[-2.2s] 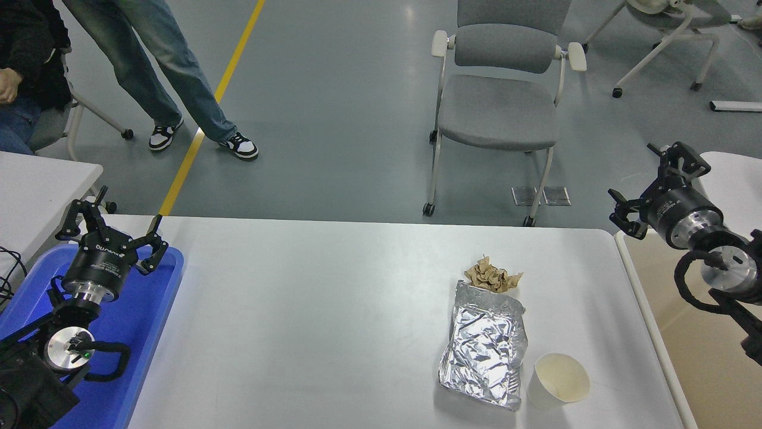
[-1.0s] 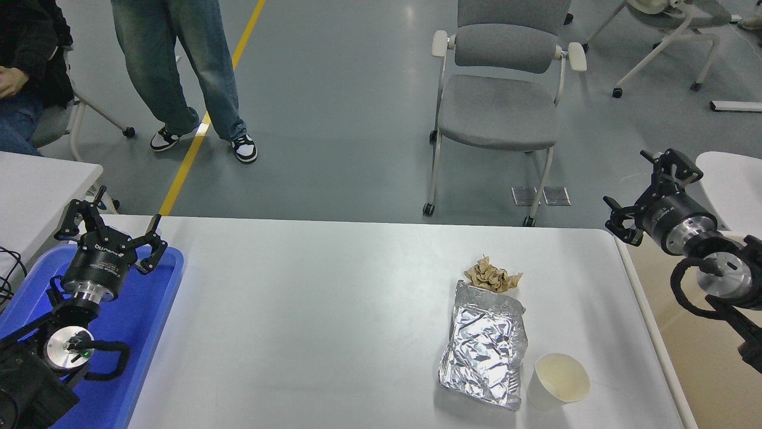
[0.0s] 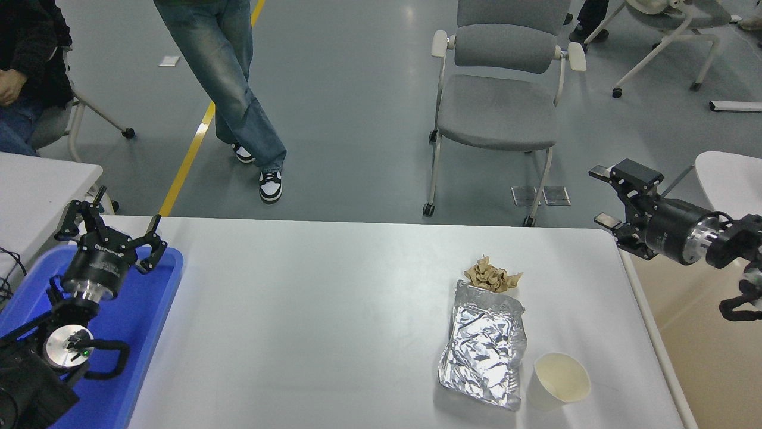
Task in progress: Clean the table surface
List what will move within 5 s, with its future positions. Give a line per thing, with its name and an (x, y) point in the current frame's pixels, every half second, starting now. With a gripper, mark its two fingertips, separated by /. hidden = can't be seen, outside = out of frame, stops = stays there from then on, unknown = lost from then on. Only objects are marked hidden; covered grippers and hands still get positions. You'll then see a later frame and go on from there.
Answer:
white paper cup: (558, 381) (558, 381) (558, 381) (558, 381) (558, 381) (564, 385) (585, 379) (659, 329) (733, 292) (755, 274) (754, 260)
robot's right gripper: (583, 178)/(591, 218) (559, 291)/(593, 307) (577, 362)/(617, 366) (568, 375)/(609, 377) (555, 383)/(592, 383) (562, 389)/(562, 389) (576, 386)/(576, 386) (645, 338)/(645, 338) (755, 292)/(755, 292) outside outside

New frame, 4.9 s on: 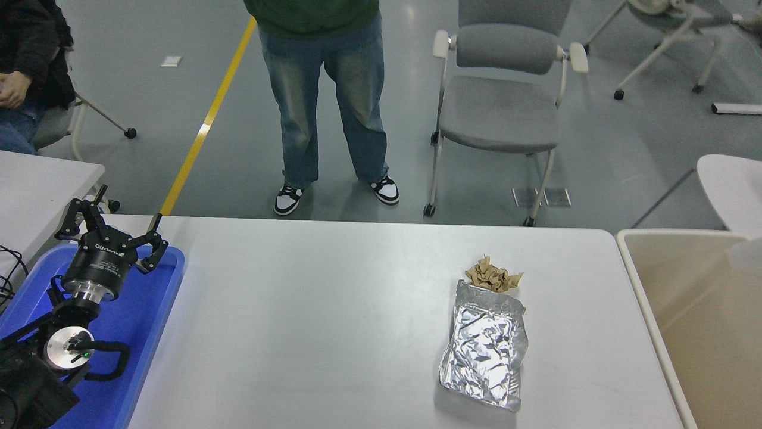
white paper cup: (755, 259) (739, 273) (706, 288) (682, 293) hidden hidden hidden hidden hidden hidden hidden
robot's right gripper: outside (746, 282)/(746, 282) (707, 297)/(707, 297) (672, 286)/(703, 325) (692, 266)/(712, 310) (648, 230)/(650, 276) (554, 210)/(537, 253) (530, 200)/(503, 238) (523, 201)/(508, 243) (516, 233)/(536, 267) (526, 308)/(564, 316)

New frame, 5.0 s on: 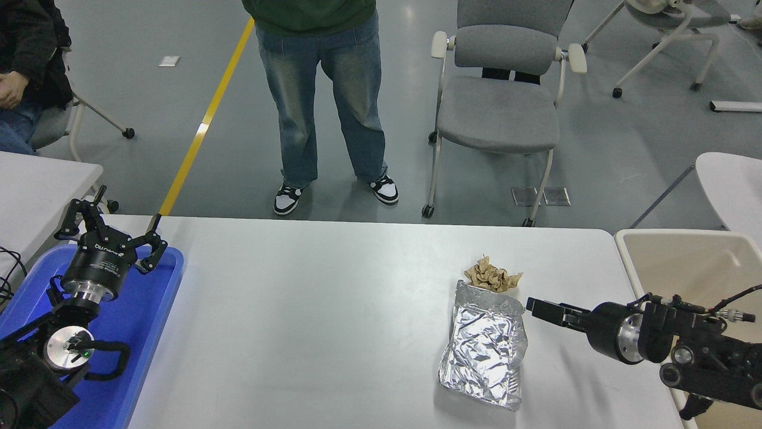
silver foil bag: (485, 346) (485, 346) (485, 346) (487, 345) (502, 332) (565, 291) (627, 256) (668, 240) (705, 231) (725, 265) (734, 288)
grey office chair: (501, 101) (499, 109) (510, 116) (513, 118) (513, 118) (513, 118) (517, 119) stops
robot's right gripper: (526, 310)/(564, 317) (510, 353)/(550, 355) (501, 363)/(538, 365) (511, 370)/(511, 370) (520, 349)/(520, 349) (582, 316)/(582, 316) (657, 269)/(657, 269) (687, 257)/(687, 257) (725, 263)/(725, 263) (758, 301)/(758, 301) (758, 317)/(758, 317)

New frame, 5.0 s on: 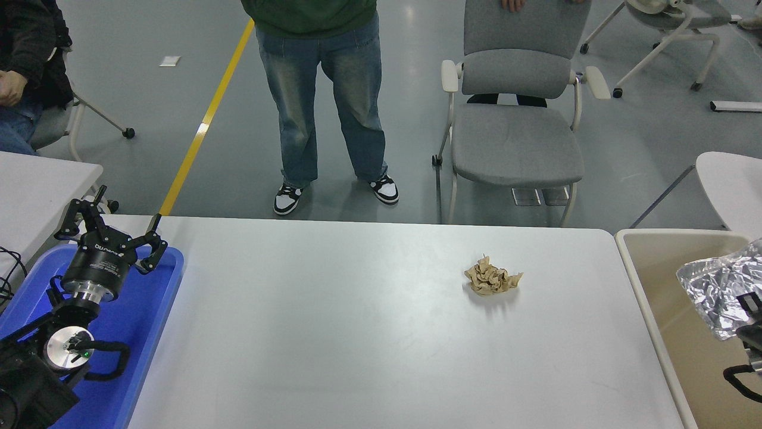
robot's right gripper: (759, 317)/(759, 317) (735, 298)/(760, 345) (744, 272)/(758, 321) (678, 228)/(676, 275) (580, 195)/(558, 237) (550, 197)/(515, 231) (552, 206)/(520, 242) (551, 210)/(530, 250) (500, 212)/(518, 244) (465, 261)/(501, 265) (448, 264)/(484, 253)

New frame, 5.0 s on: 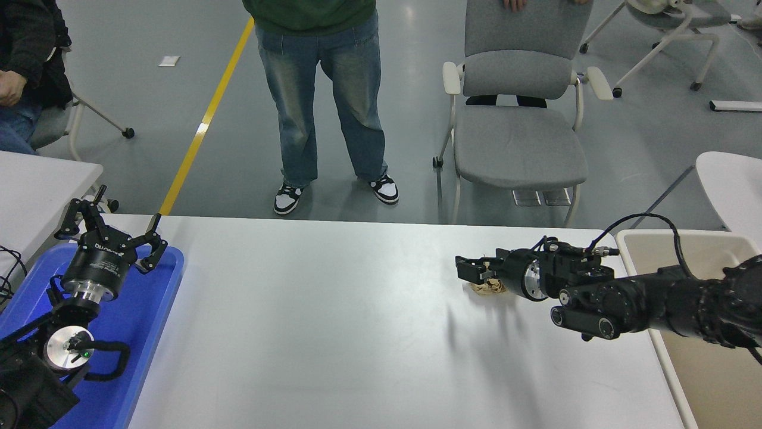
crumpled brown paper: (492, 278) (492, 278) (492, 278) (492, 278) (488, 279) (498, 265) (572, 241) (656, 225) (718, 221) (750, 233) (750, 273)
robot's right gripper: (449, 264)/(485, 253) (446, 277)/(478, 255) (465, 288)/(496, 265) (474, 285)/(484, 278) (481, 280)/(481, 280) (492, 264)/(492, 264) (571, 235)/(571, 235) (673, 217)/(673, 217) (721, 214)/(721, 214) (756, 228)/(756, 228) (757, 269)/(757, 269)

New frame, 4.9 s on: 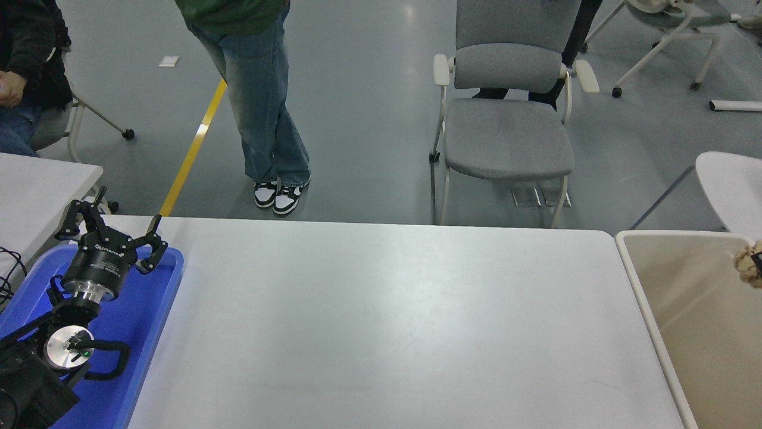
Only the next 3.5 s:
crumpled brown paper: (755, 265) (734, 300) (726, 313) (671, 343) hidden hidden hidden hidden
robot's right gripper: (761, 258)/(761, 258) (737, 297)/(737, 297) (719, 289)/(743, 332) (732, 277)/(754, 321) (757, 246)/(758, 292) (693, 198)/(678, 242) (587, 191)/(559, 231) (540, 198)/(508, 233)

